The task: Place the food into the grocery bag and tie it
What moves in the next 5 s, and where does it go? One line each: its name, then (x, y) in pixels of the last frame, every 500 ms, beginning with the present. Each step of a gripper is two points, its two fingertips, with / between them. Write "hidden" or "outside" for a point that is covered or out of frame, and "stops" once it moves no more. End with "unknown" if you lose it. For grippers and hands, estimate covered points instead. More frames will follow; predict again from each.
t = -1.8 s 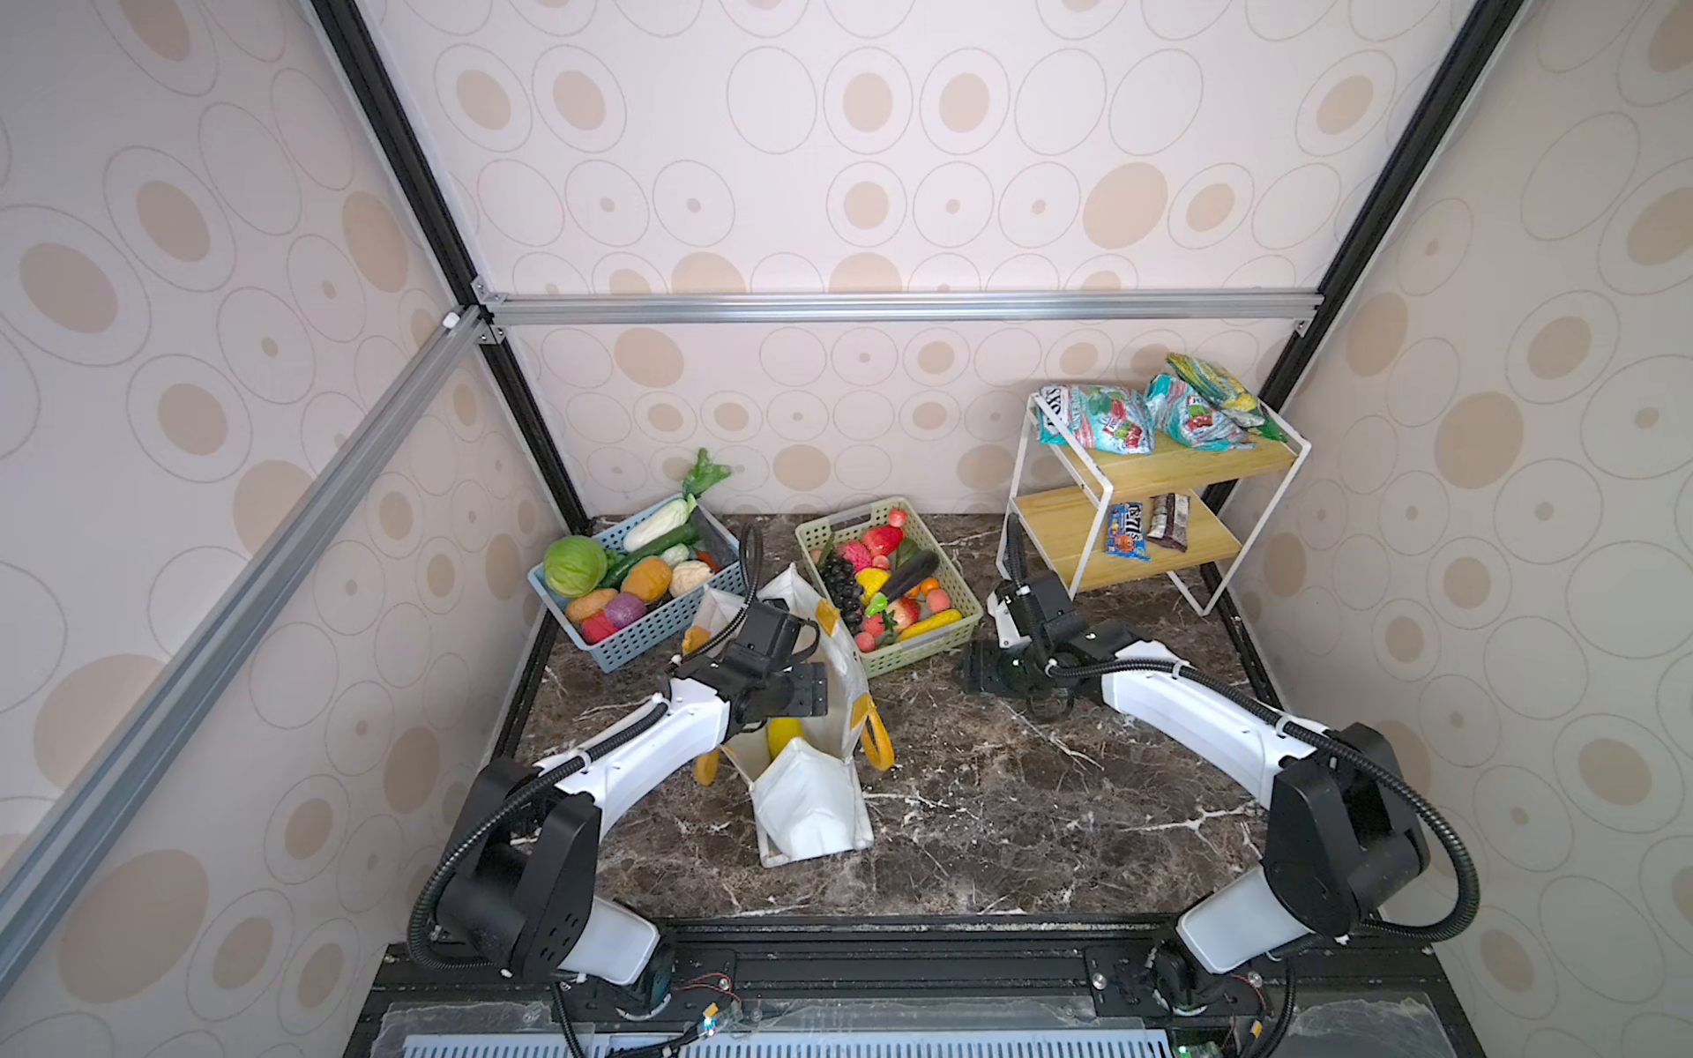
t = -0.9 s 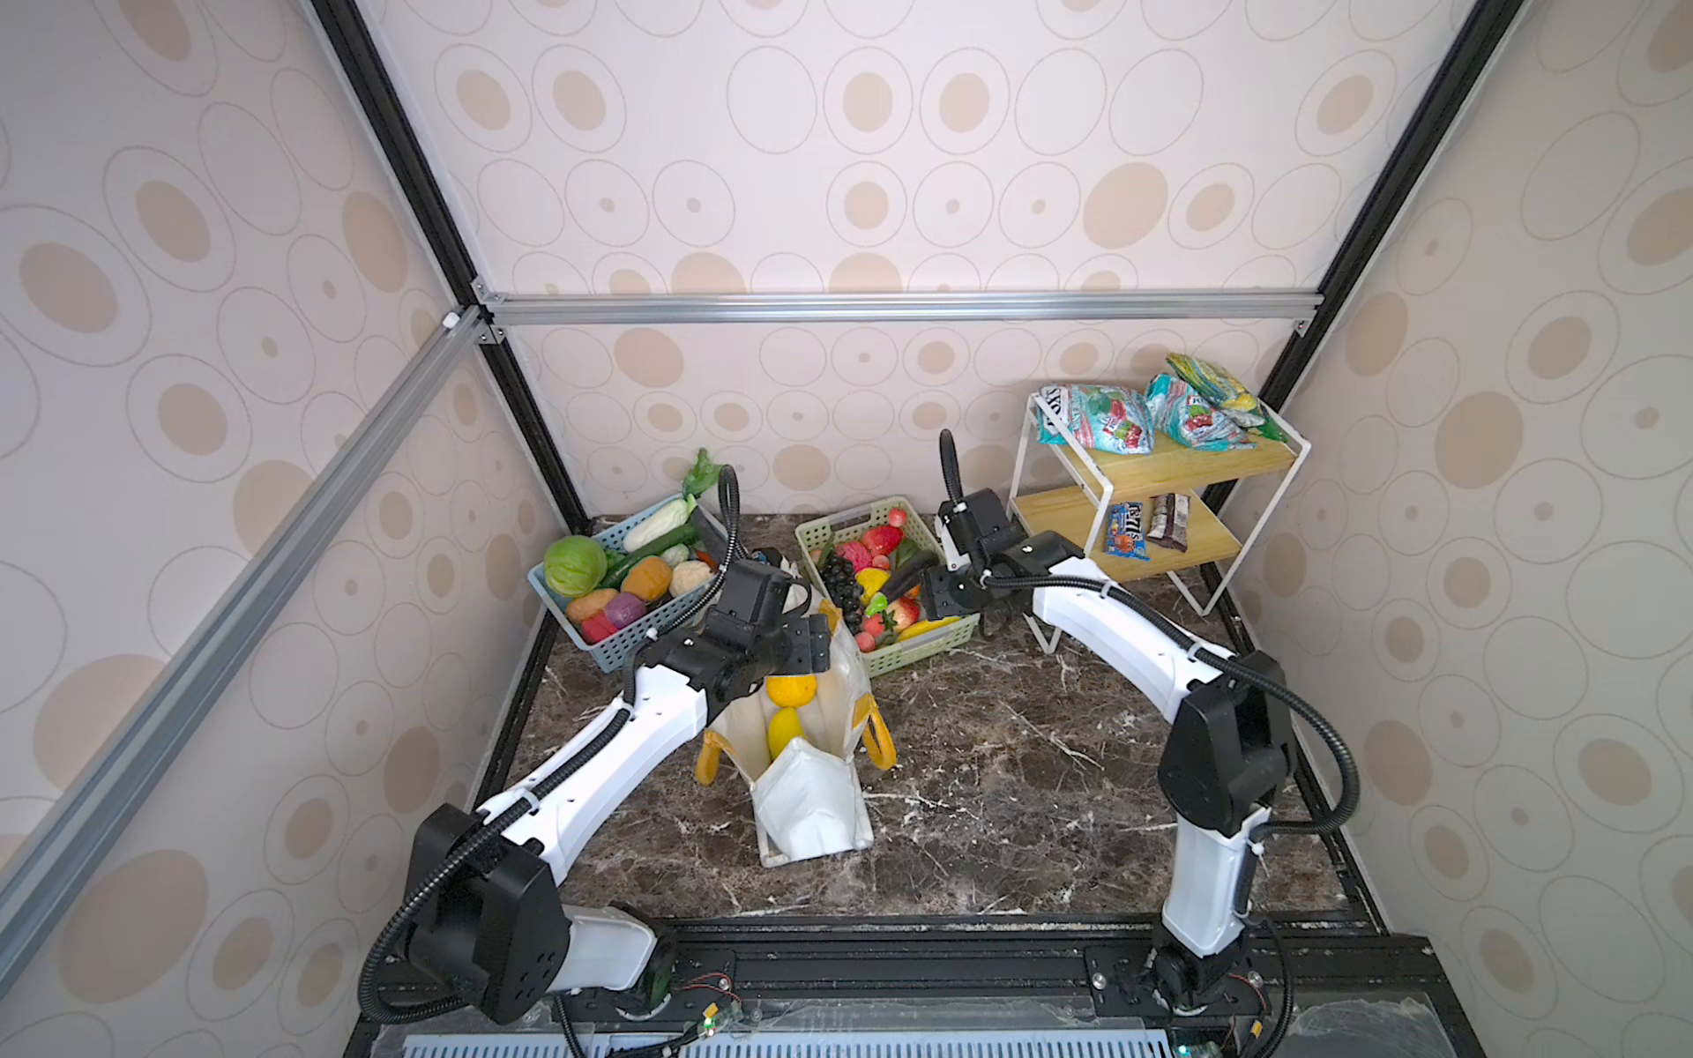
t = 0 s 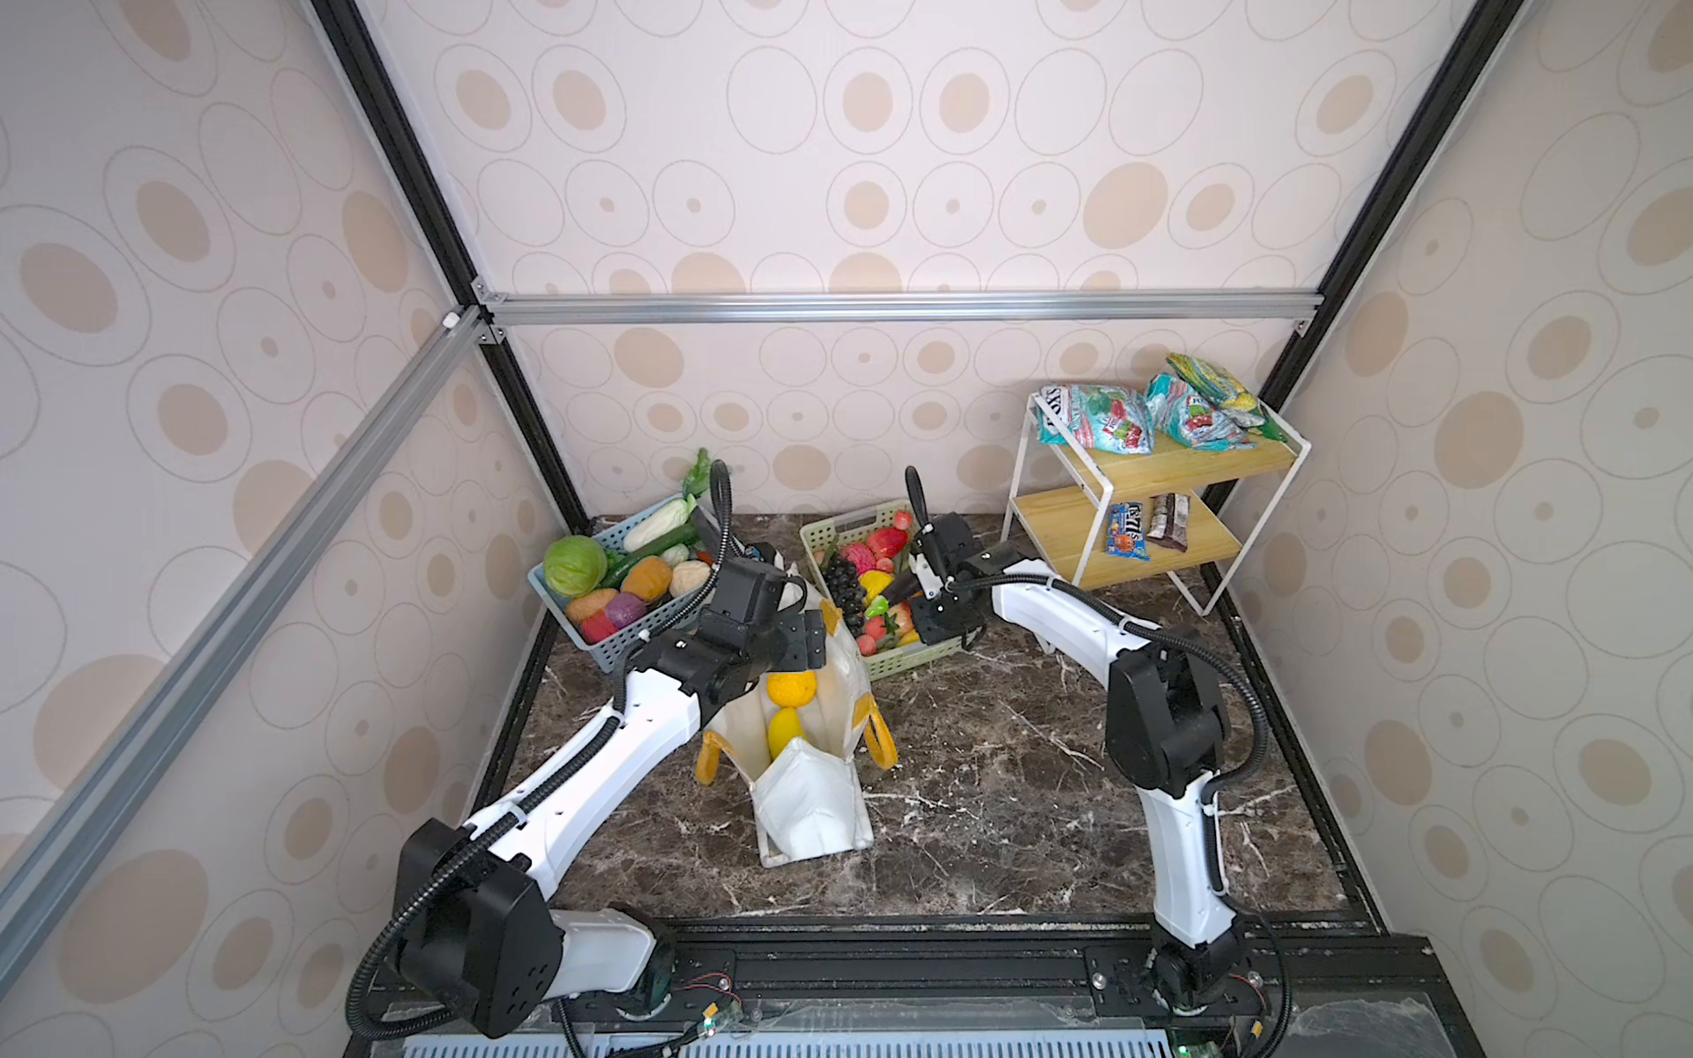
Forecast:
green plastic fruit basket: (892, 587) (908, 605) (921, 619) (927, 625) (930, 629) (935, 635) stops
yellow bell pepper: (876, 582) (892, 600) (903, 614) (906, 621) (909, 626) (914, 630) stops
right gripper: (926, 635)/(918, 611) (942, 653)/(933, 631) (955, 669)/(945, 649) (961, 679)/(951, 660) (965, 684)/(955, 664) (969, 689)/(960, 669) (974, 694)/(966, 675) (975, 691)/(967, 672) (981, 680)/(970, 663) (991, 676)/(978, 659) (988, 695)/(978, 673)

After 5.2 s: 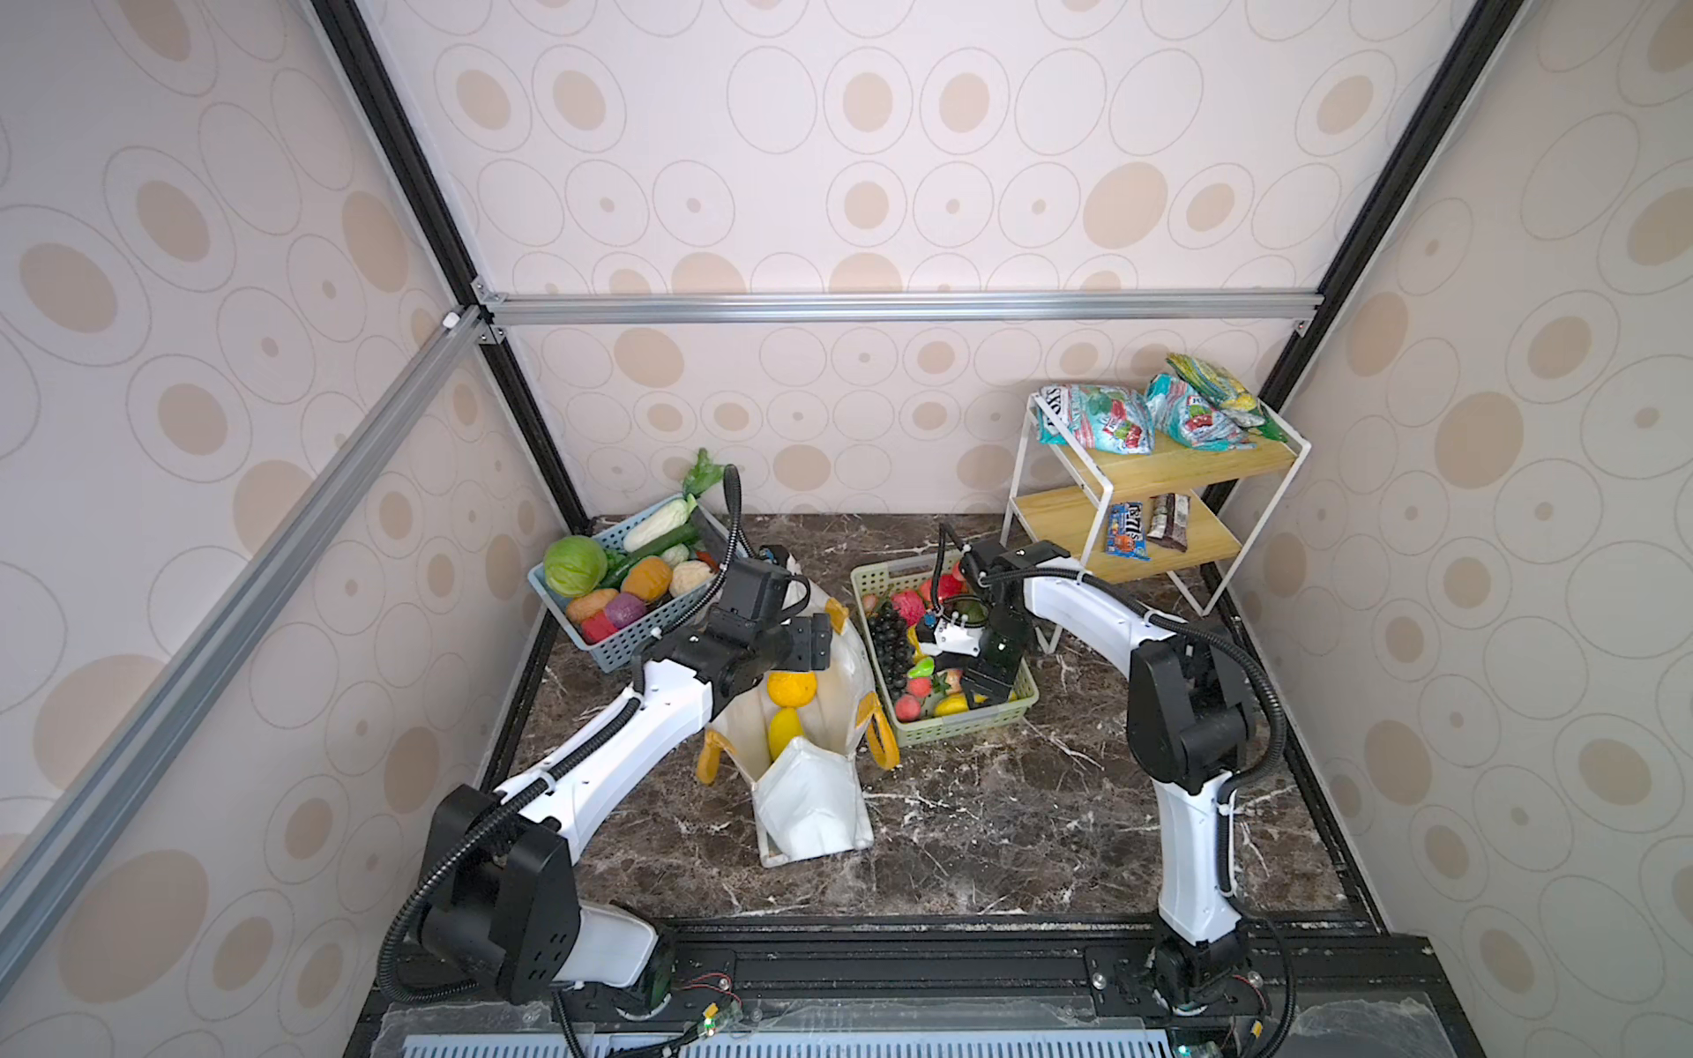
yellow banana: (973, 698) (973, 698) (973, 698) (964, 665) (955, 632) (934, 598) (865, 603) (810, 639) (793, 667) (805, 691) (807, 704)
left gripper: (828, 648)/(801, 643) (828, 648)/(801, 643) (828, 648)/(801, 643) (828, 644)/(801, 639) (828, 640)/(801, 635) (831, 587)/(804, 582) (794, 558)/(767, 555) (769, 558)/(743, 557) (758, 560)/(732, 560) stops
right gripper: (984, 706)/(976, 682) (981, 709)/(976, 685) (981, 706)/(976, 685) (972, 674)/(973, 653) (963, 643)/(971, 622) (939, 608)/(955, 590) (873, 619)/(889, 600) (816, 651)/(832, 633) (795, 678)/(811, 659) (803, 701)/(818, 683) (804, 712)/(820, 693)

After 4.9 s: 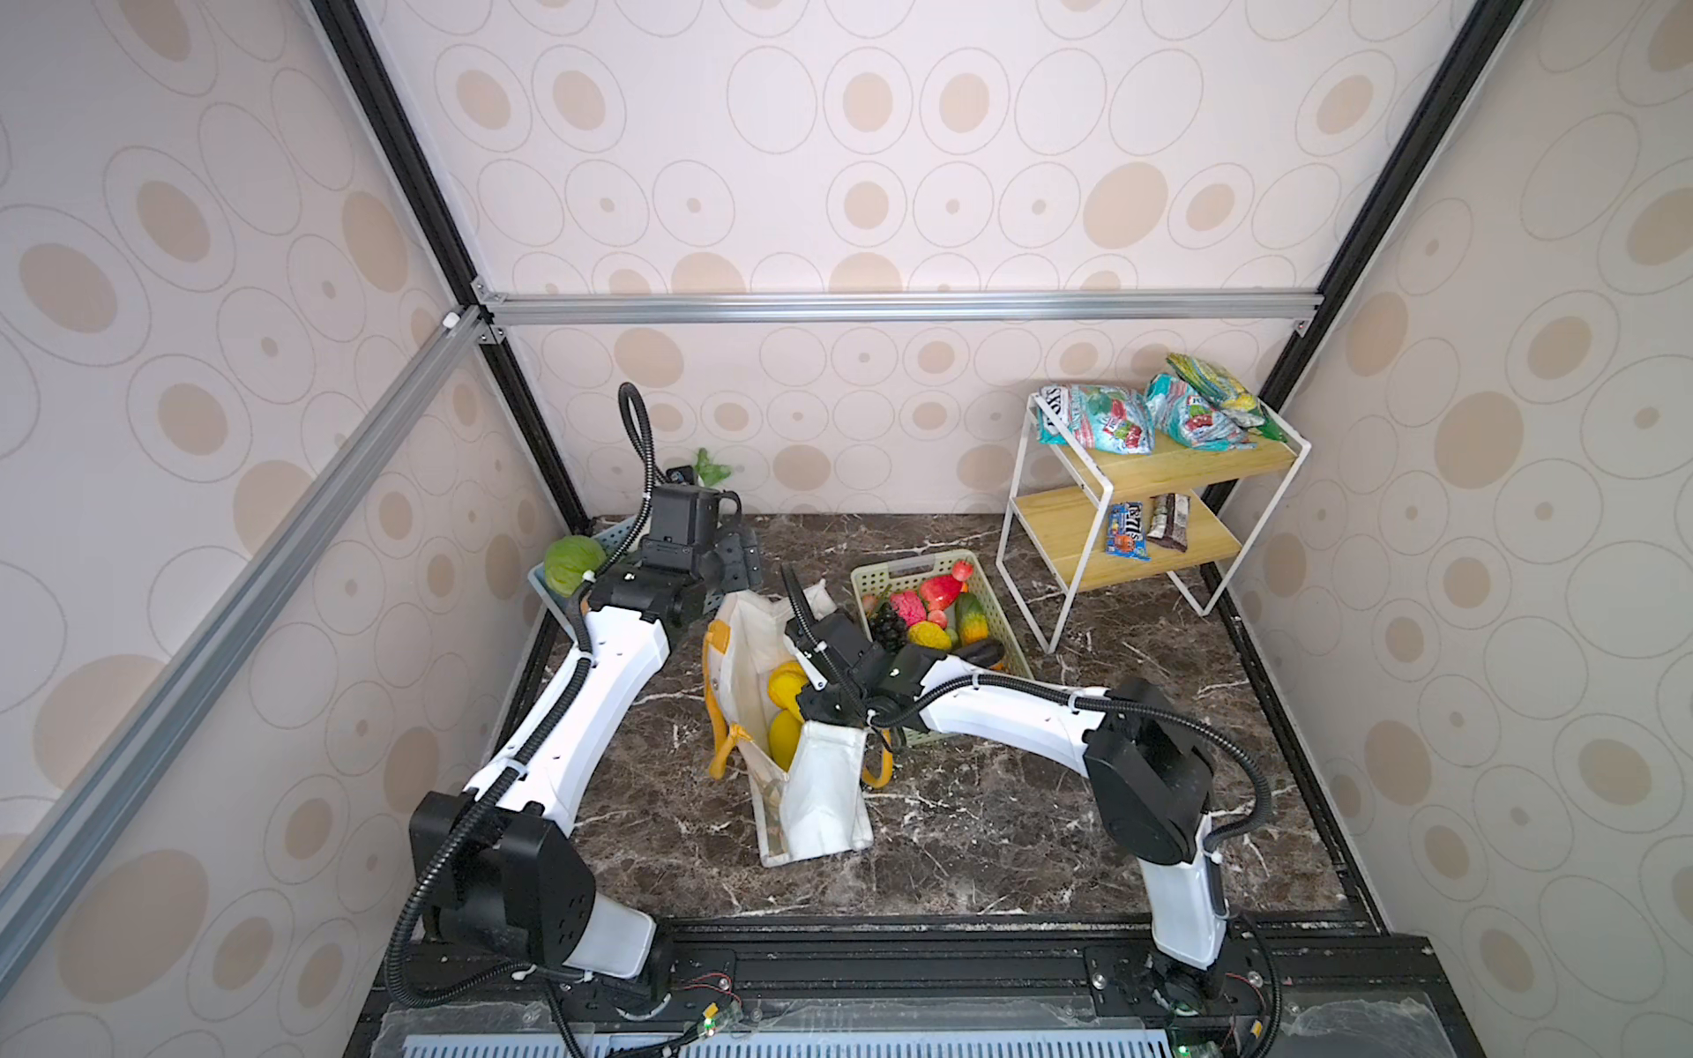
yellow bell pepper: (928, 643) (928, 643) (928, 643) hidden (928, 643) hidden hidden hidden hidden hidden (889, 596)
left gripper: (757, 563)/(730, 563) (757, 566)/(730, 566) (757, 566)/(730, 566) (757, 566)/(730, 566) (769, 572)/(743, 570) (786, 580)/(760, 577) stops
right gripper: (804, 712)/(820, 693) (802, 714)/(820, 691) (795, 697)/(816, 673) (828, 655)/(847, 631) (916, 639)/(933, 617) (926, 648)/(948, 631) (918, 659)/(946, 646) (918, 658)/(945, 644) (921, 640)/(946, 625) (915, 620)/(939, 601) (881, 617)/(905, 595)

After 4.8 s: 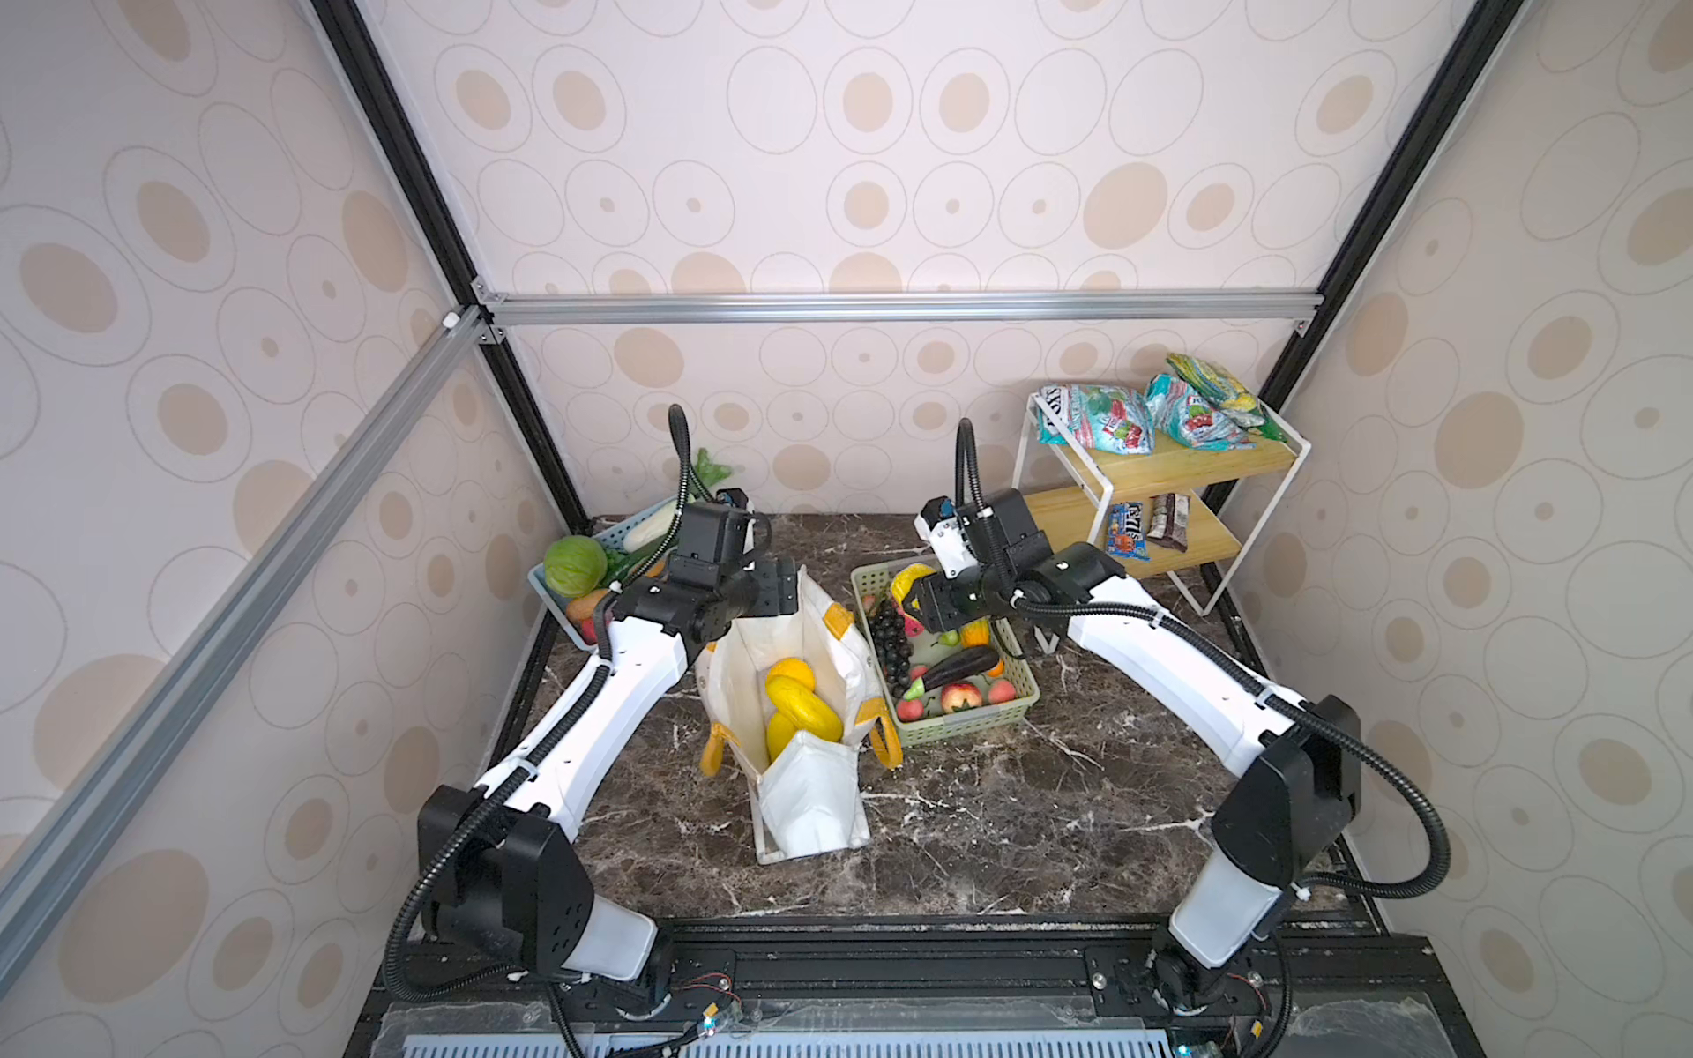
yellow bell pepper: (915, 587) (849, 610) (802, 640) (786, 662) (781, 675) (775, 685) (770, 690) stops
left gripper: (796, 587)/(770, 585) (794, 587)/(768, 585) (787, 586)/(761, 583) (775, 583)/(748, 582) (761, 582)/(735, 582) (749, 585)/(722, 585) (747, 585)/(721, 585) (746, 585)/(720, 585) (733, 580)/(705, 580) stops
right gripper: (907, 608)/(931, 587) (841, 631)/(867, 606) (796, 662)/(821, 636) (779, 684)/(804, 658) (773, 696)/(800, 669) (767, 706)/(794, 680) (763, 712)/(788, 684) (759, 717)/(783, 688) (770, 700)/(789, 666) (821, 668)/(835, 640) (860, 679)/(866, 656)

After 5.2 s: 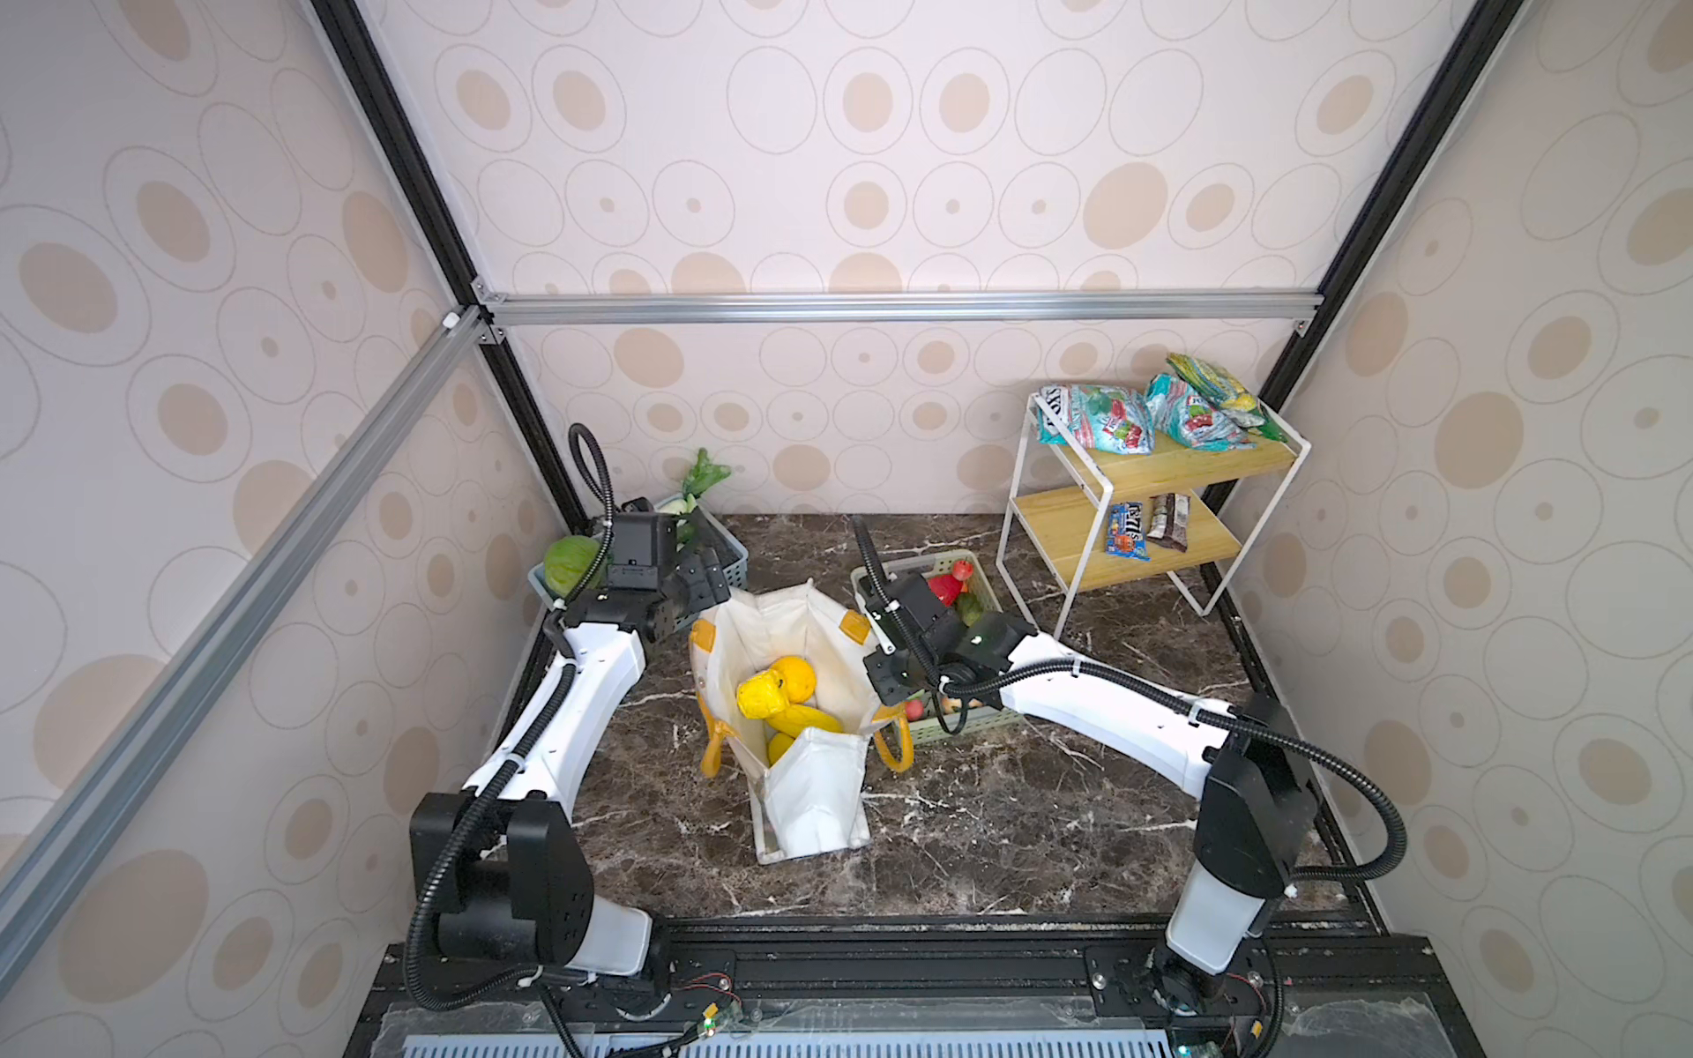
white grocery bag with yellow handles: (796, 712) (833, 709) (831, 711) (823, 712) (817, 712) stops
yellow bell pepper: (759, 696) (794, 688) (790, 690) (783, 692) stops
left gripper: (722, 577)/(693, 577) (720, 569)/(688, 569) (704, 559)/(673, 563) (675, 563)/(641, 569) (657, 577)/(623, 582) (654, 591)/(619, 597) (653, 599)/(616, 605) (651, 606)/(614, 611) (648, 608)/(614, 614) (651, 571)/(619, 579) (692, 551)/(667, 545)
right gripper: (873, 688)/(876, 667) (918, 688)/(918, 674) (918, 688)/(918, 674) (910, 683)/(910, 670) (901, 681)/(901, 668) (891, 684)/(891, 671) stops

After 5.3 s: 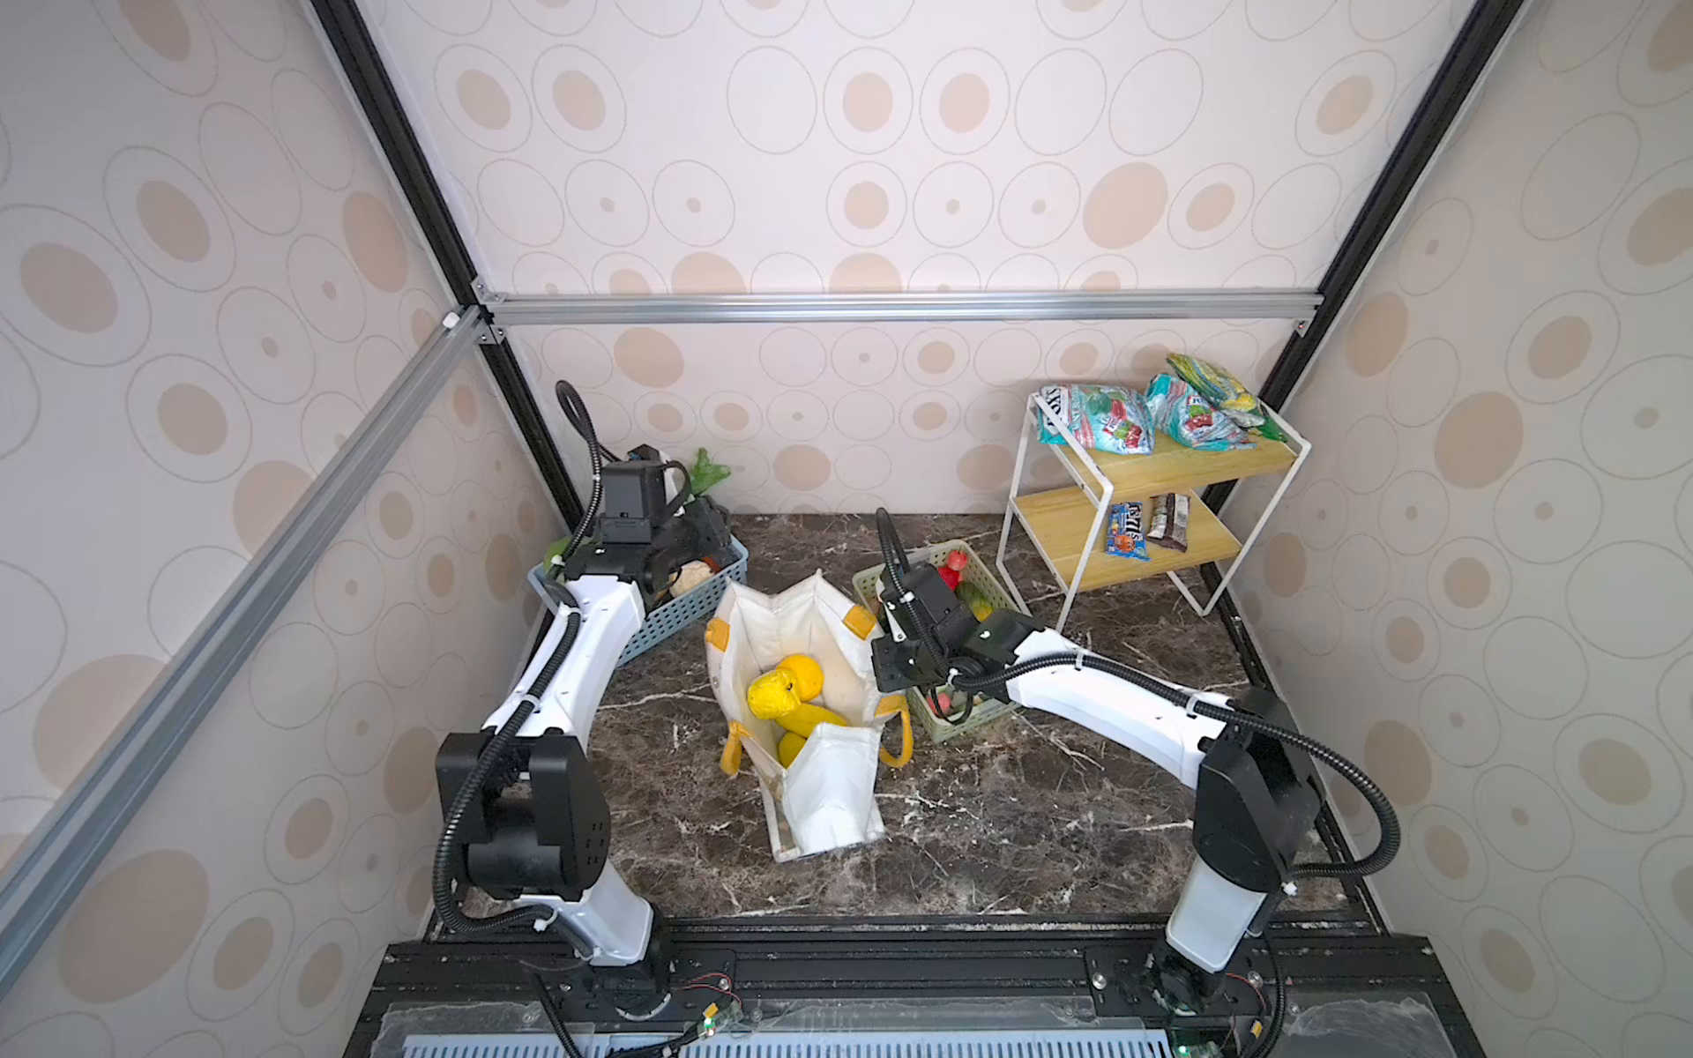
purple onion: hidden (772, 553) (828, 603) hidden hidden hidden hidden hidden (817, 651) (828, 686) (828, 693)
left gripper: (714, 540)/(693, 526) (778, 566)/(765, 537) (823, 622)/(817, 587) (824, 647)/(819, 614) (825, 673)/(820, 641) (828, 669)/(817, 637) (832, 654)/(812, 622) (814, 615)/(790, 585) (773, 563)/(747, 538) (712, 546)/(681, 532) (698, 542)/(667, 537)

